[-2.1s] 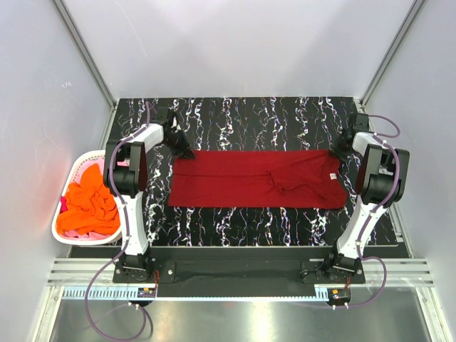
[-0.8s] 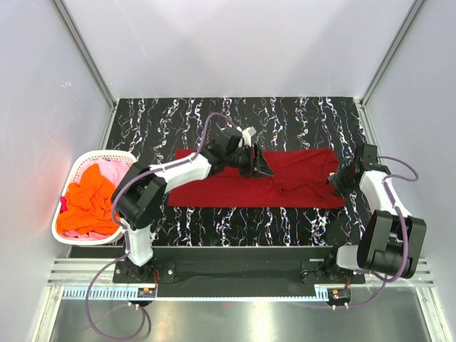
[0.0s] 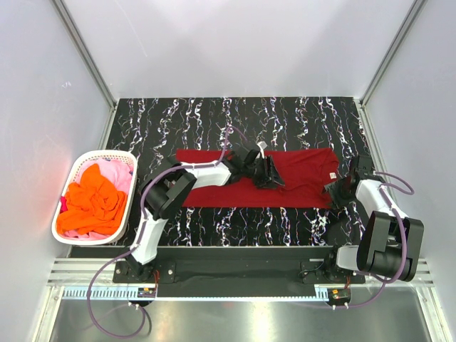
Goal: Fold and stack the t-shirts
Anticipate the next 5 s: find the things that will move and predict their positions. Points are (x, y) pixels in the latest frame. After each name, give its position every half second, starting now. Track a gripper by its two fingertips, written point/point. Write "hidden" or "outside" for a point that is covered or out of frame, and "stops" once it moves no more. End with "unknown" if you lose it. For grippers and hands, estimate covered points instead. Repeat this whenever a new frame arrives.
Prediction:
left gripper: (276, 188)/(285, 185) (277, 189)/(286, 185) (279, 188)/(284, 186) (278, 189)/(283, 188) (278, 192)/(282, 190) (277, 191)/(279, 190) (275, 187)/(277, 186) (272, 186)/(275, 185) (271, 188)/(274, 186) (271, 190)/(273, 188) (270, 193)/(273, 191)
right gripper: (323, 188)/(331, 204) (325, 187)/(333, 204) (326, 186)/(333, 203) (326, 188)/(332, 203) (325, 192)/(329, 202) (328, 188)/(331, 194) (330, 192)/(333, 197) (329, 198)/(332, 203) (328, 204)/(331, 208) (328, 203)/(331, 207) (328, 198)/(331, 203)

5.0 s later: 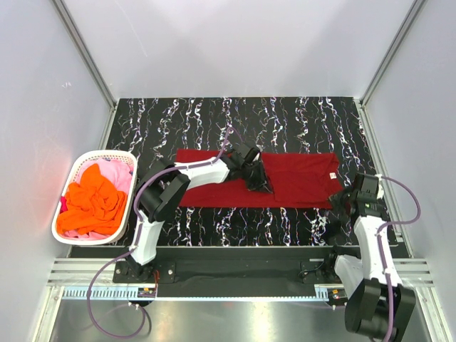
left gripper: (270, 193)/(273, 192) (268, 193)/(273, 191) (272, 196)/(277, 194) (276, 197)/(281, 195) (278, 196)/(282, 193) (280, 192)/(283, 191) (275, 181)/(278, 179) (273, 182)/(276, 180) (272, 181)/(274, 179) (273, 170)/(275, 168) (274, 163)/(276, 161)
right gripper: (328, 198)/(331, 202) (327, 190)/(329, 194) (324, 188)/(327, 191) (323, 188)/(326, 192) (323, 188)/(326, 192) (323, 187)/(326, 191) (326, 172)/(328, 176) (323, 166)/(326, 169) (321, 161)/(323, 164) stops

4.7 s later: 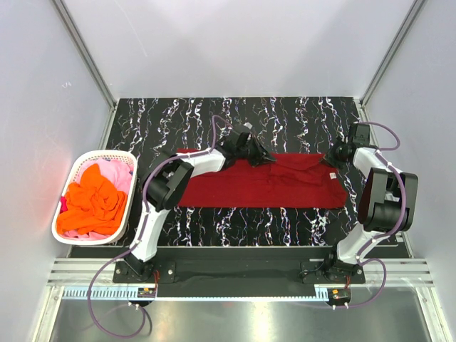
left gripper: (274, 162)/(277, 160) (273, 164)/(276, 162) (271, 161)/(273, 159) (264, 166)/(268, 163) (248, 170)/(254, 167) (225, 173)/(231, 171) (219, 174)/(225, 172) stops
right gripper: (321, 160)/(323, 162) (324, 160)/(326, 162) (324, 157)/(327, 160) (324, 160)/(328, 166) (321, 172)/(327, 181) (319, 176)/(326, 187) stops

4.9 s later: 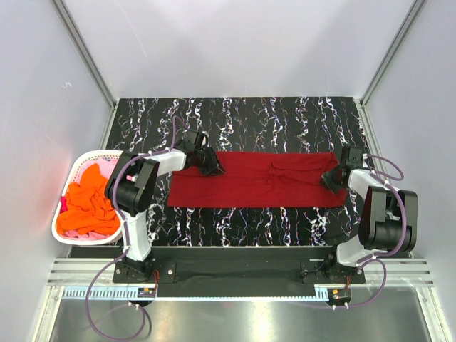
right gripper: (320, 177)/(324, 186) (318, 176)/(324, 185) (317, 177)/(322, 185) (319, 178)/(324, 186) (320, 179)/(325, 187) (321, 178)/(326, 185) (319, 171)/(323, 178) (316, 169)/(320, 176) (316, 166)/(320, 173) (316, 162)/(320, 169) (316, 158)/(320, 164)

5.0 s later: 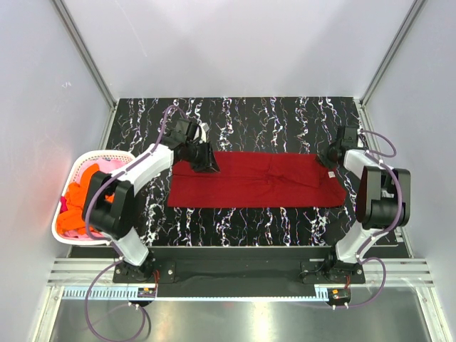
dark red t-shirt: (255, 180) (255, 180) (254, 180) (254, 180) (257, 172) (260, 164) (260, 167) (258, 175) (257, 178) (259, 176) (265, 170)
left gripper: (212, 172)/(219, 171) (207, 176)/(214, 174) (204, 178)/(210, 176) (200, 178)/(206, 176) (200, 177)/(206, 174) (200, 175)/(207, 173) (203, 194)/(210, 192) (208, 219)/(215, 218) (213, 220)/(222, 219) (213, 199)/(224, 197) (200, 190)/(208, 187)
right gripper: (316, 158)/(320, 164) (284, 162)/(290, 165) (284, 174)/(289, 177) (300, 172)/(305, 176) (302, 156)/(308, 159) (305, 138)/(310, 142) (312, 140)/(317, 145) (320, 149)/(326, 156) (327, 150)/(332, 156) (328, 141)/(332, 146) (328, 124)/(333, 128)

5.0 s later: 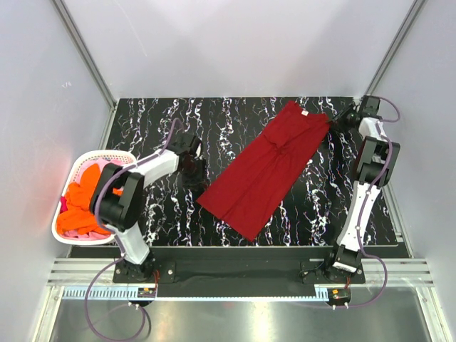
dark red t-shirt: (266, 170) (266, 170) (257, 181) (255, 184) (264, 173) (265, 173) (266, 178) (264, 186) (264, 183) stops
left gripper: (199, 190)/(207, 187) (199, 193)/(204, 190) (193, 216)/(198, 211) (192, 220)/(199, 216) (201, 205)/(209, 203) (211, 214)/(218, 212) (213, 230)/(221, 228) (217, 243)/(224, 241) (221, 241)/(229, 239) (216, 237)/(224, 235) (217, 229)/(227, 227)
right gripper: (328, 123)/(333, 127) (330, 134)/(336, 142) (318, 143)/(325, 150) (309, 135)/(314, 140) (308, 121)/(313, 126) (306, 128)/(312, 134) (290, 143)/(298, 151) (244, 146)/(252, 147) (240, 145)/(248, 145) (241, 147)/(249, 147) (251, 146)/(259, 147)

